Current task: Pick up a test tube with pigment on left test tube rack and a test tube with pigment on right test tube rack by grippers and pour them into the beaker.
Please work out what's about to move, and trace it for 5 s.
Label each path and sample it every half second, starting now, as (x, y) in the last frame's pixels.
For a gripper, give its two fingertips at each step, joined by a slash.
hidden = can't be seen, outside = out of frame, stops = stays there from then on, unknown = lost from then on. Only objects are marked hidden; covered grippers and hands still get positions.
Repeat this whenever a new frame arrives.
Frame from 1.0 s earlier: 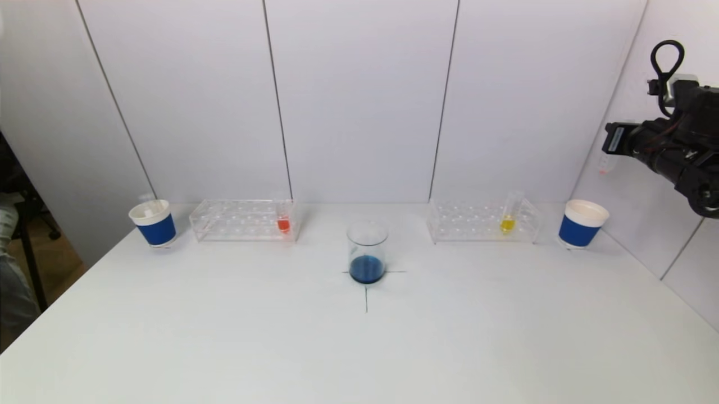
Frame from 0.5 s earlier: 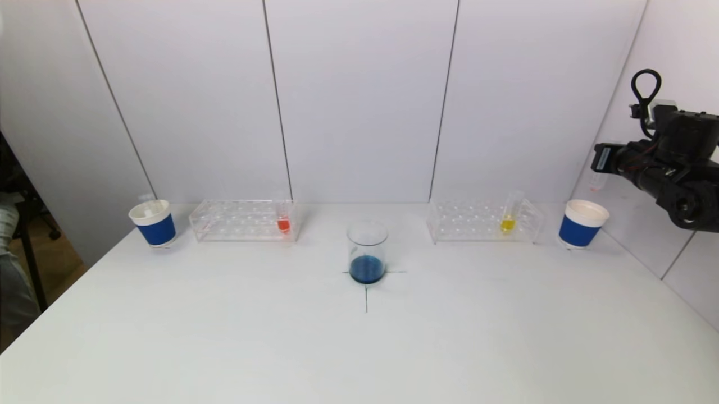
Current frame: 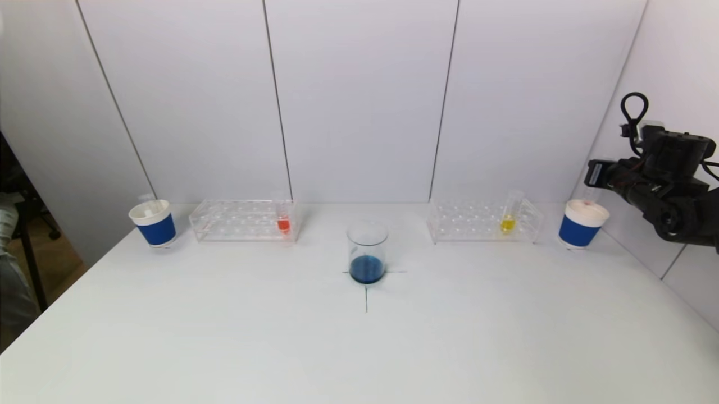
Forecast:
empty clear test tube: (593, 184) (590, 198) (588, 208) (588, 210) (581, 215) (576, 218) stops
robot's right gripper: (596, 160)/(608, 161) (596, 172)/(608, 173) (594, 180)/(606, 181) (595, 180)/(607, 182) (591, 178)/(612, 181) (579, 175)/(627, 183) (581, 163)/(635, 170) (606, 155)/(672, 162) (668, 191)/outside outside outside

